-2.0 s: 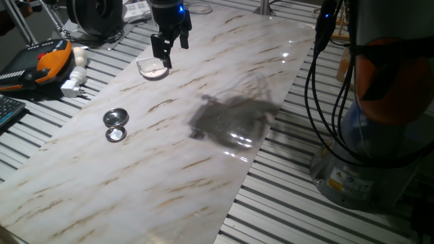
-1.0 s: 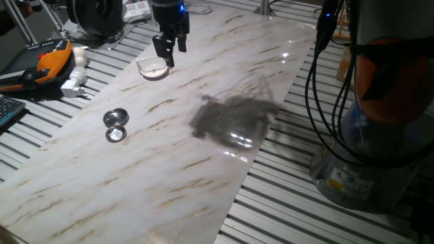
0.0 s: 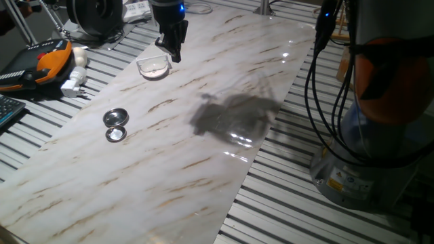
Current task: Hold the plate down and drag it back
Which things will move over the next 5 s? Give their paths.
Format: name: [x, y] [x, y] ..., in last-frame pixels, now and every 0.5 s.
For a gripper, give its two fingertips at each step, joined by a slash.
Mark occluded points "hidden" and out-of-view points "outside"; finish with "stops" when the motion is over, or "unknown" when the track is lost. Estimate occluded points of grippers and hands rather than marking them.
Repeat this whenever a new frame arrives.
gripper: [176, 60]/[176, 60] [175, 60]/[175, 60] [175, 64]/[175, 64] [174, 68]/[174, 68] [172, 61]/[172, 61] [172, 61]/[172, 61] [172, 63]/[172, 63] [170, 64]/[170, 64] [171, 64]/[171, 64] [171, 64]/[171, 64] [168, 66]/[168, 66]

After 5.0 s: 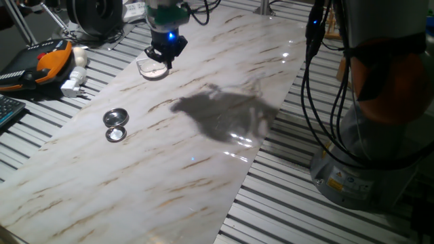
gripper: [168, 66]/[168, 66] [164, 66]/[164, 66] [160, 60]/[160, 60] [159, 59]/[159, 59] [159, 59]/[159, 59] [159, 61]/[159, 61] [159, 61]/[159, 61] [159, 61]/[159, 61] [158, 62]/[158, 62] [155, 63]/[155, 63] [154, 64]/[154, 64]

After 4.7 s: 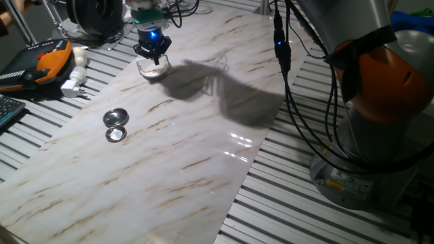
small white plate: [154, 68] [154, 68] [154, 68] [154, 68] [154, 68] [154, 68] [154, 69] [154, 72] [153, 75] stops
gripper: [155, 63]/[155, 63] [154, 65]/[154, 65] [153, 69]/[153, 69] [153, 70]/[153, 70] [153, 72]/[153, 72] [153, 74]/[153, 74] [152, 75]/[152, 75] [151, 77]/[151, 77] [152, 79]/[152, 79] [152, 80]/[152, 80] [152, 83]/[152, 83]

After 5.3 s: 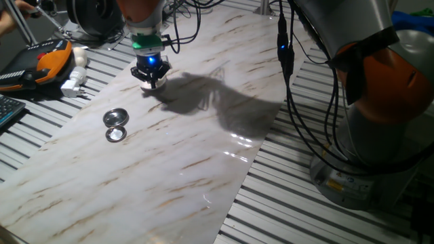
small white plate: [153, 80] [153, 84] [152, 85] [152, 86] [152, 86] [152, 86] [152, 86] [152, 87] [153, 89] [152, 93] [150, 96]
gripper: [151, 86]/[151, 86] [151, 90]/[151, 90] [150, 92]/[150, 92] [150, 91]/[150, 91] [150, 92]/[150, 92] [150, 92]/[150, 92] [150, 91]/[150, 91] [150, 92]/[150, 92] [148, 95]/[148, 95] [147, 98]/[147, 98] [146, 103]/[146, 103]

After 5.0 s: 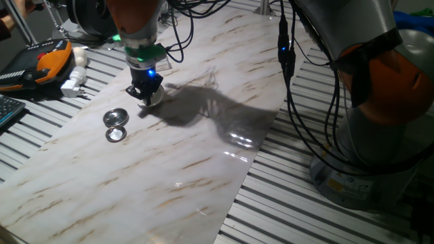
small white plate: [150, 96] [149, 99] [148, 102] [146, 105] [144, 109] [142, 113] [141, 116] [140, 119] stops
gripper: [146, 102]/[146, 102] [145, 104]/[145, 104] [142, 108]/[142, 108] [141, 111]/[141, 111] [139, 115]/[139, 115] [138, 118]/[138, 118] [136, 122]/[136, 122] [135, 125]/[135, 125] [135, 126]/[135, 126] [134, 120]/[134, 120] [134, 101]/[134, 101]

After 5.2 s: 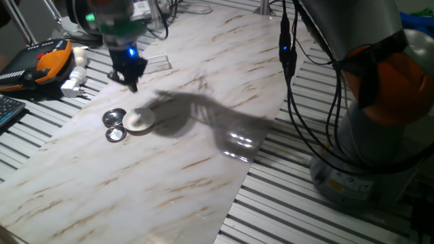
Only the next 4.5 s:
gripper: [133, 90]/[133, 90] [134, 76]/[134, 76] [134, 76]/[134, 76] [134, 76]/[134, 76] [137, 71]/[137, 71] [139, 67]/[139, 67] [142, 64]/[142, 64] [144, 65]/[144, 65] stops

